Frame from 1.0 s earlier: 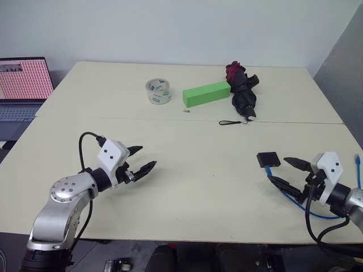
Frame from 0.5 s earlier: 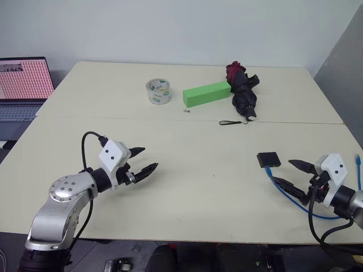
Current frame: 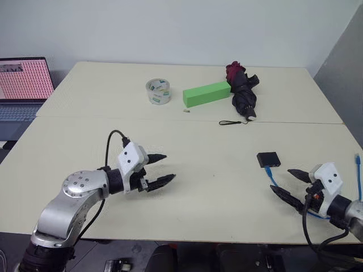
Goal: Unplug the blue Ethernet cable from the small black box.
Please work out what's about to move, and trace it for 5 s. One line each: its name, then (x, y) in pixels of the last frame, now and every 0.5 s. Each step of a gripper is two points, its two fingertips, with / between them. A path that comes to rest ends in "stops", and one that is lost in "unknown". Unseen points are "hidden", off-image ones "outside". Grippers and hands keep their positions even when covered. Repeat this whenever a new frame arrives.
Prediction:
small black box: (268, 159) (268, 159) (251, 155) (214, 152) (196, 157) (194, 160) (194, 164) (196, 165) (196, 167) (192, 173) (181, 173)
blue Ethernet cable: (324, 217) (324, 217) (315, 204) (292, 180) (277, 174) (276, 175) (276, 176) (276, 176) (276, 178) (275, 179) (273, 169)
left gripper: (167, 156)/(176, 175) (179, 160)/(186, 182) (184, 161)/(191, 181) (190, 158)/(196, 172) (196, 156)/(200, 167) (198, 159)/(200, 168) (199, 163)/(200, 170) (201, 164)/(201, 171) (201, 166)/(201, 172) (196, 173)/(196, 179) (186, 171)/(185, 178)
right gripper: (270, 185)/(287, 170) (265, 175)/(278, 168) (253, 167)/(258, 164) (225, 161)/(226, 157) (210, 165)/(211, 157) (212, 172)/(213, 156) (209, 179)/(210, 160) (206, 177)/(208, 165) (207, 175)/(208, 170) (207, 173)/(208, 168) (209, 129)/(212, 126)

